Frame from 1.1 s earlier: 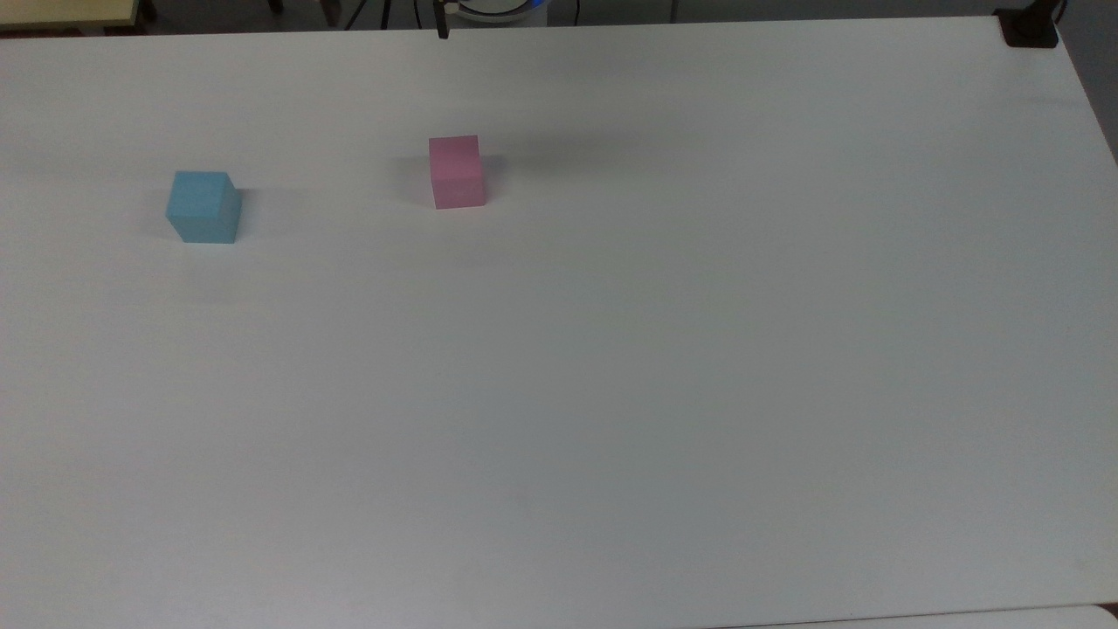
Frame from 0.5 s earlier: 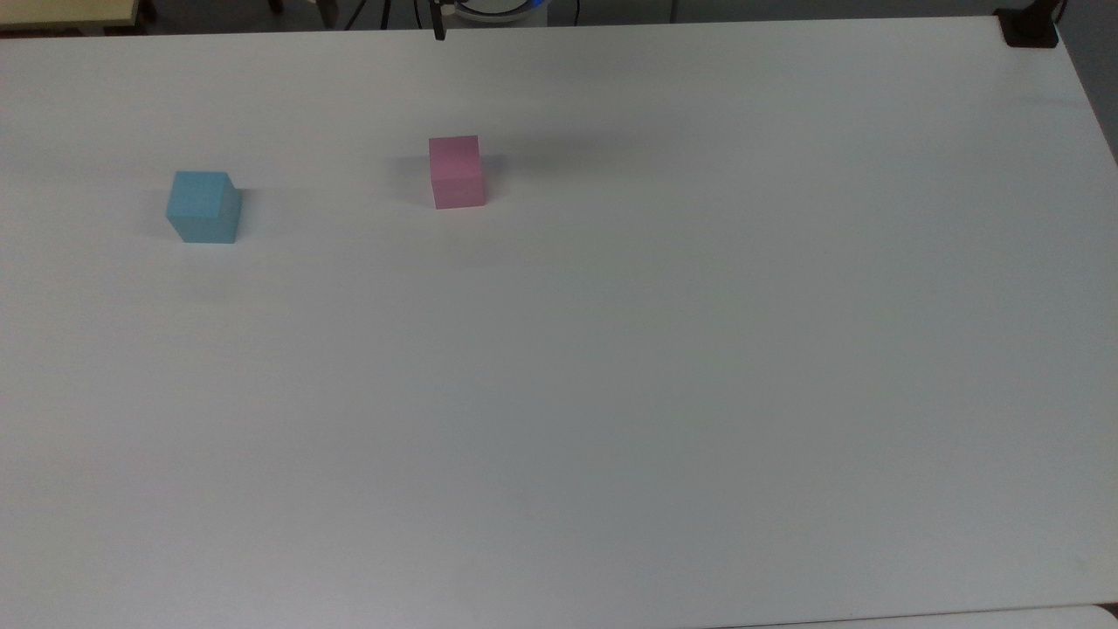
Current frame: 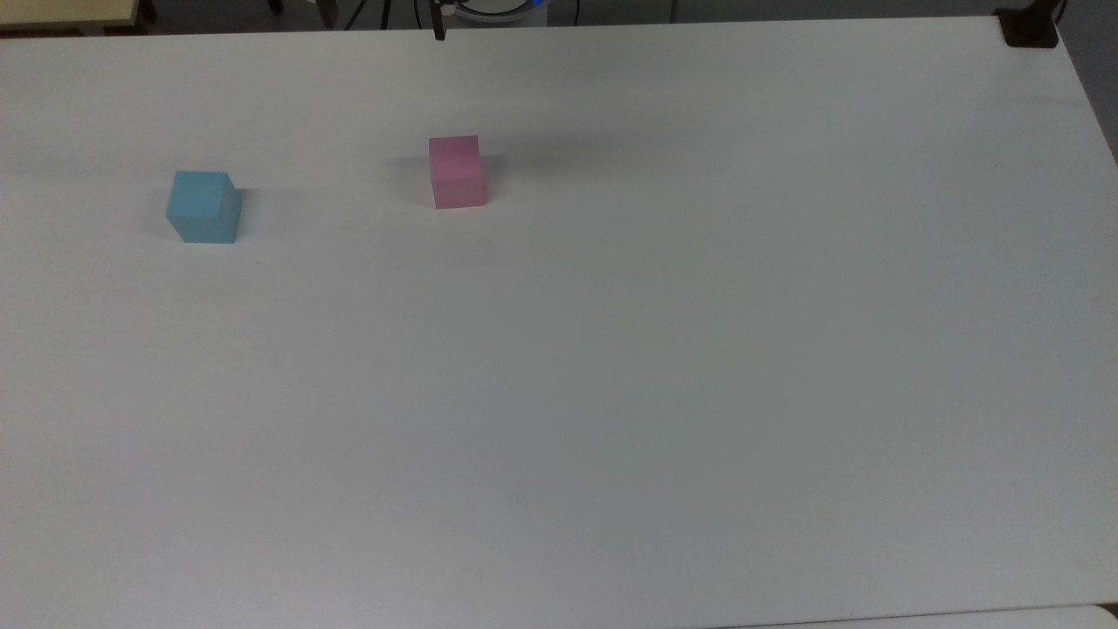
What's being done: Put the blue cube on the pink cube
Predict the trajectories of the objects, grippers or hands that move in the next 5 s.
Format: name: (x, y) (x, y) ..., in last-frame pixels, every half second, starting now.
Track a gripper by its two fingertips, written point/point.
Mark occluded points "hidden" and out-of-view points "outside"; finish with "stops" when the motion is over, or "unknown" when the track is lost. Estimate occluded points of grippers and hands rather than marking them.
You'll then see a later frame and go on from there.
blue cube: (204, 206) (204, 206) (204, 206) (204, 206) (204, 206) (204, 206) (211, 205) (221, 204) (302, 99) (428, 50) (453, 110)
gripper: (335, 23)/(434, 33) (337, 26)/(435, 36) (243, 11)/(342, 26) (93, 1)/(188, 10) (104, 129)/(187, 132) (148, 172)/(224, 174) (163, 201)/(236, 203) (198, 204)/(244, 206) (277, 96)/(327, 91) (405, 49)/(456, 44) (437, 131)/(484, 130)

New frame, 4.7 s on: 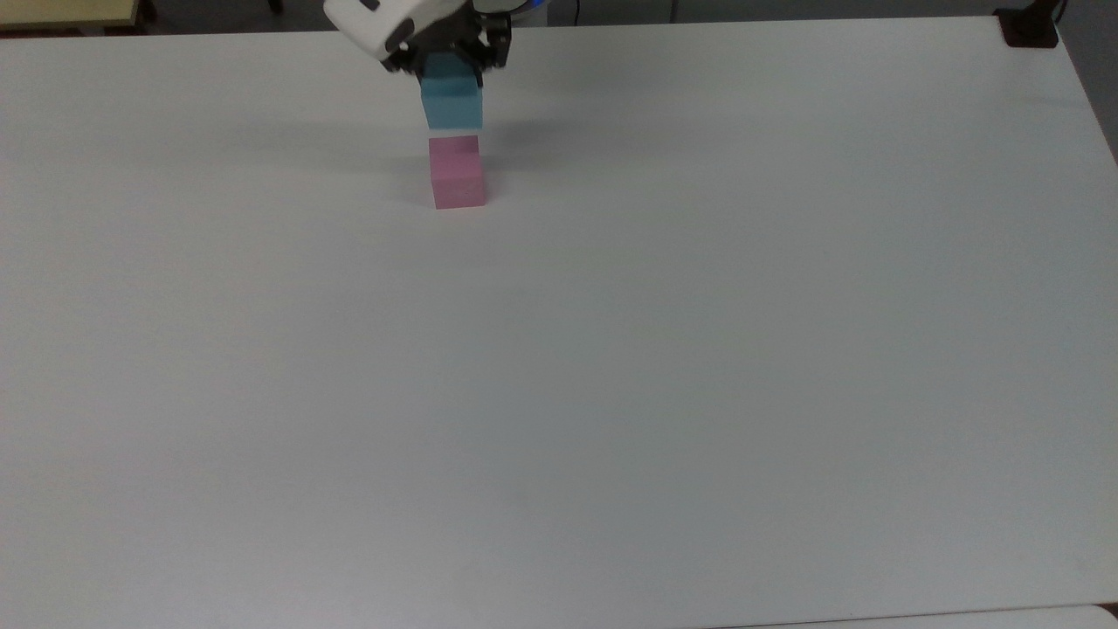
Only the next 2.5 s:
blue cube: (451, 91) (454, 122) (454, 142) stops
gripper: (425, 84)/(474, 82) (437, 137)/(484, 137) (430, 144)/(479, 144) (414, 140)/(489, 140) (365, 71)/(449, 76) (302, 11)/(394, 31)

